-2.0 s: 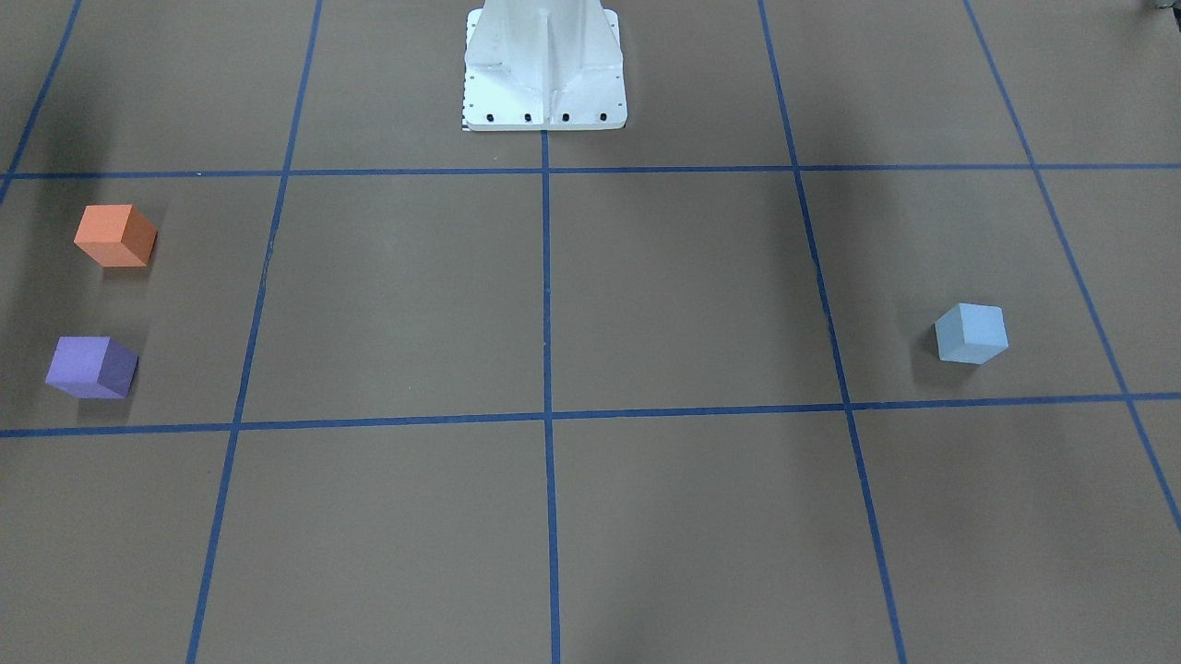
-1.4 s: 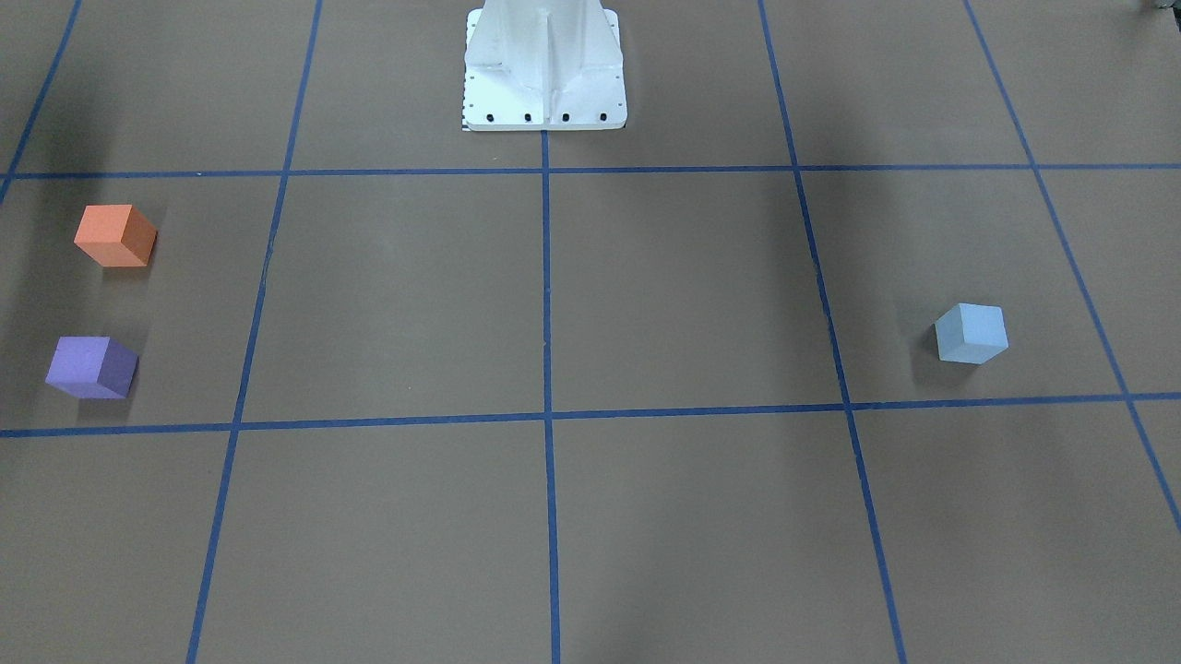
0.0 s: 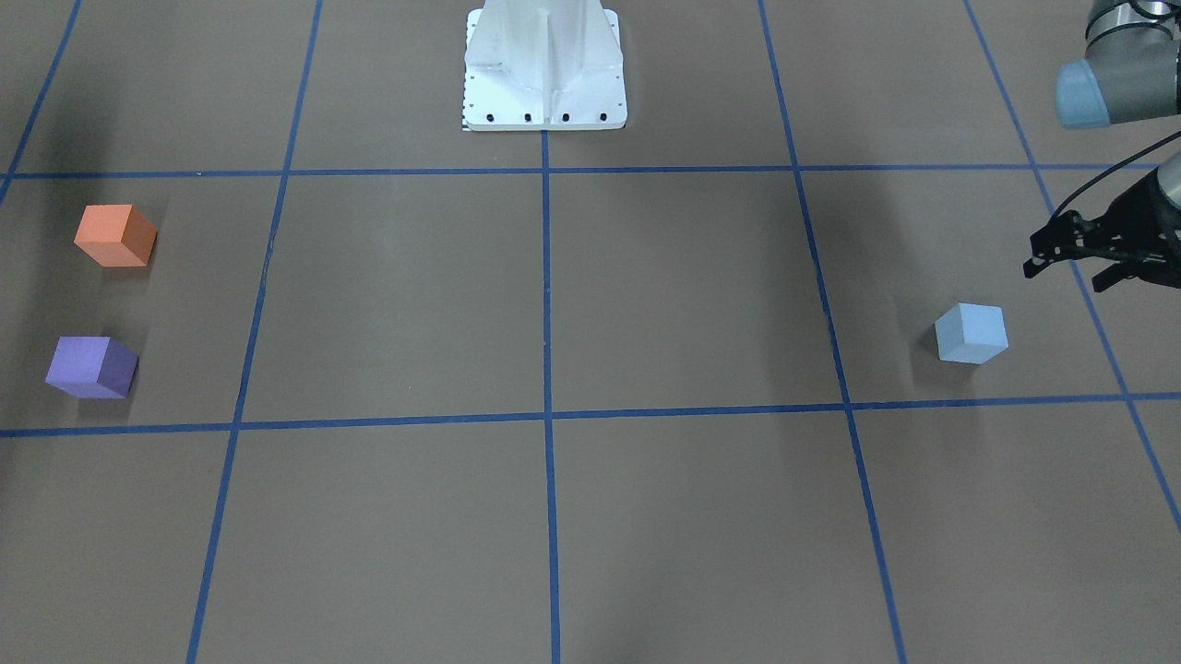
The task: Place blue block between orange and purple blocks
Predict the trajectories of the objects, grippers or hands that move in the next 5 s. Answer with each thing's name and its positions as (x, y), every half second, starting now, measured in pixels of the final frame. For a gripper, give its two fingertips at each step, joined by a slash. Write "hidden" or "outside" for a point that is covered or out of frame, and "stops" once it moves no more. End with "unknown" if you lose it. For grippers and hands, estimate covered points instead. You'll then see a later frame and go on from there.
light blue block: (971, 334) (971, 334) (971, 334) (952, 331) (929, 328) (810, 316) (644, 301) (557, 292) stops
robot's left gripper: (1093, 286)/(1030, 273) (1026, 310)/(965, 302) (999, 326)/(938, 320) (966, 342)/(925, 337) (924, 333)/(887, 328) (766, 326)/(728, 326) (604, 310)/(567, 314) (569, 292)/(531, 296) (585, 281)/(520, 284) (705, 248)/(632, 243) (963, 272)/(881, 259)
robot's right gripper: outside outside outside outside outside outside outside outside outside outside (154, 237)/(79, 252)

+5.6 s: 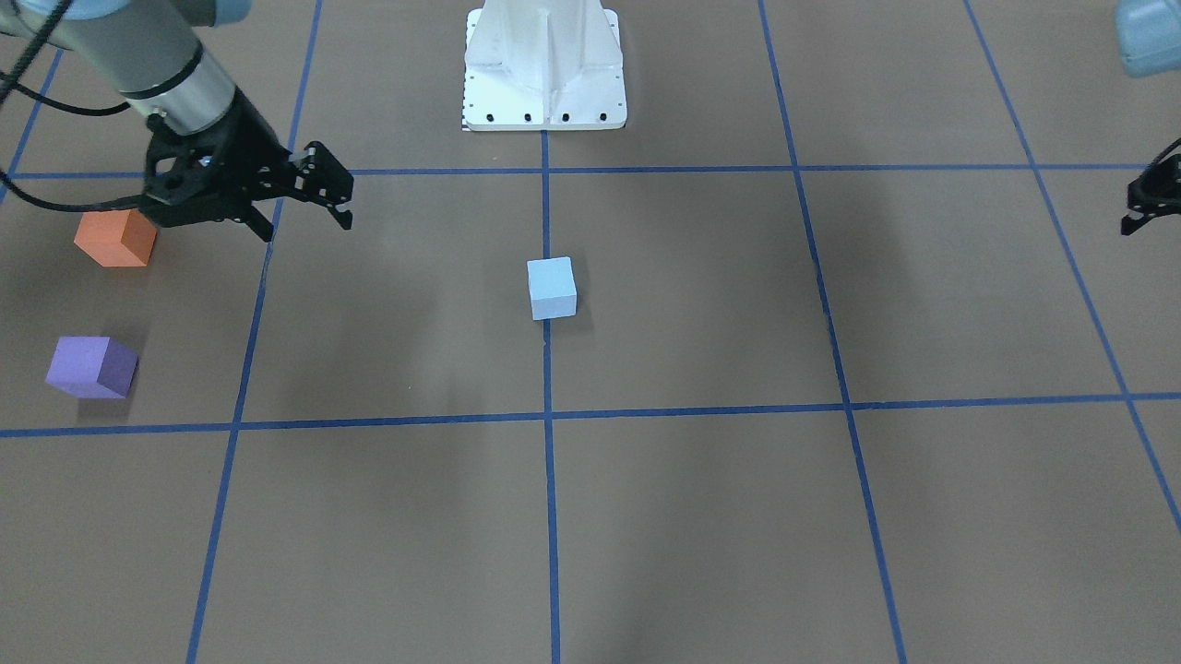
light blue block: (552, 288) (552, 288) (552, 288) (552, 288) (535, 289) (449, 293) (364, 297) (279, 300) (197, 296) (114, 292) (82, 289)
robot's left gripper: outside/(1124, 231) outside outside outside outside outside outside outside stops
robot's right gripper: (345, 226)/(272, 237) (463, 230)/(391, 237) (544, 260)/(477, 267) (575, 280)/(511, 287) (577, 287)/(516, 293) (563, 295)/(525, 298) (481, 297)/(438, 301) (275, 297)/(226, 303) (109, 288)/(59, 290) (99, 289)/(56, 290) (123, 289)/(81, 289)

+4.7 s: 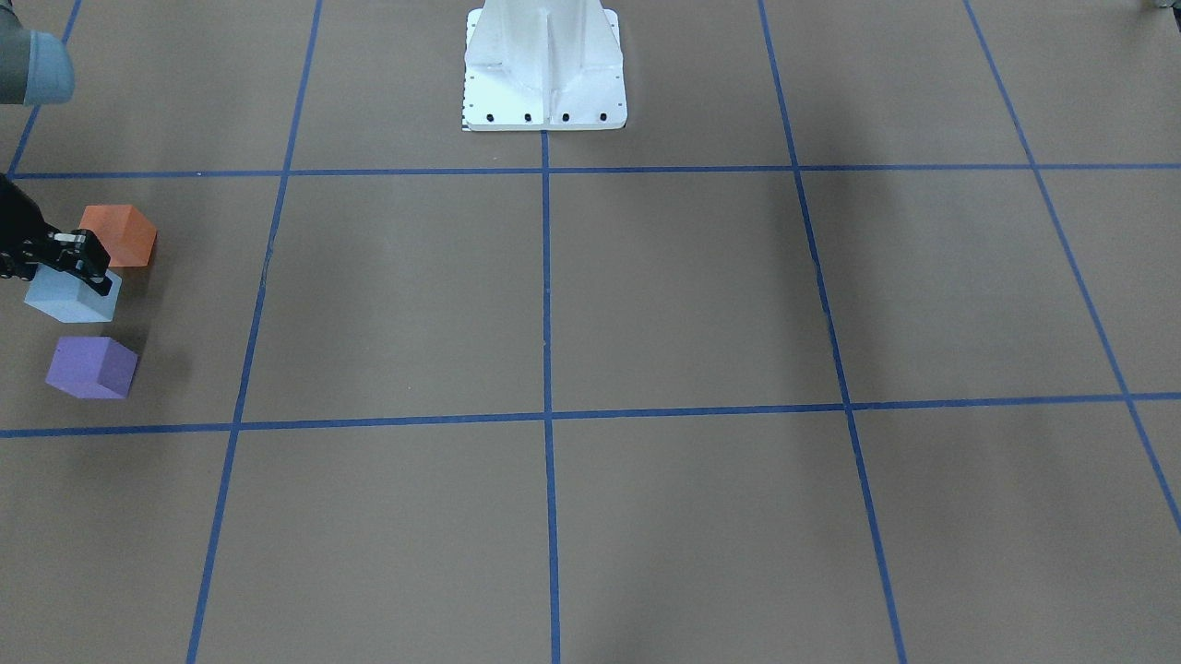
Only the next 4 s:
light blue block: (74, 290) (89, 289) (105, 288) (116, 288) stops
robot's right gripper: (117, 292)/(74, 292) (125, 290)/(84, 290) (137, 287)/(76, 290) (91, 278)/(18, 287) outside outside stops

